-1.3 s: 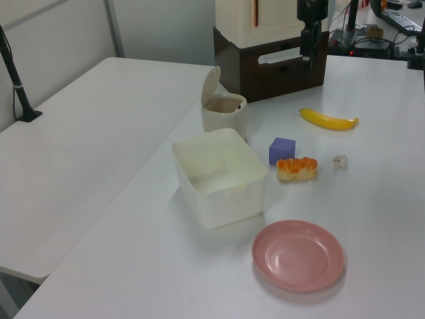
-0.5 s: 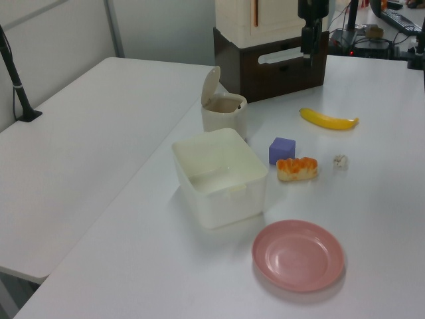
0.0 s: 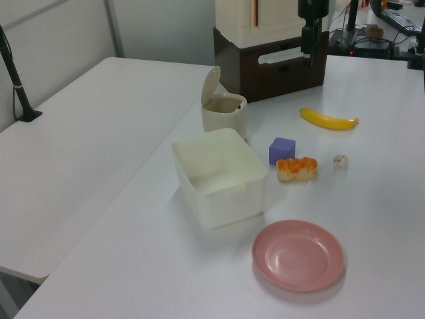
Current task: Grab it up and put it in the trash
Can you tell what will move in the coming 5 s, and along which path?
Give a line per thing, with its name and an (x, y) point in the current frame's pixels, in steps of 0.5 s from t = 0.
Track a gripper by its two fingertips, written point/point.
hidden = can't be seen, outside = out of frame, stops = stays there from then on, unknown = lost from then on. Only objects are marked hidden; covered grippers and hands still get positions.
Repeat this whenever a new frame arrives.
gripper: (314, 53)/(307, 66) (314, 53)/(307, 66) (314, 53)/(307, 65) (314, 52)/(308, 65) (314, 52)/(308, 65) (314, 53)/(308, 65) (312, 57)/(306, 69) (315, 93)/(312, 107) (322, 125)/(322, 141) (334, 148)/(337, 164) (341, 158)/(343, 165)

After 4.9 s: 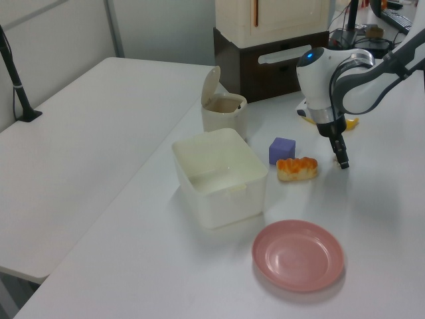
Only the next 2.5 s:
crumpled white paper ball: (341, 161) (316, 135) (266, 87) (237, 88) hidden hidden
gripper: (341, 156)/(345, 167) (323, 141)/(324, 145) (266, 83)/(265, 86) (240, 86)/(233, 93) (260, 71)/(246, 83) (297, 55)/(286, 68)

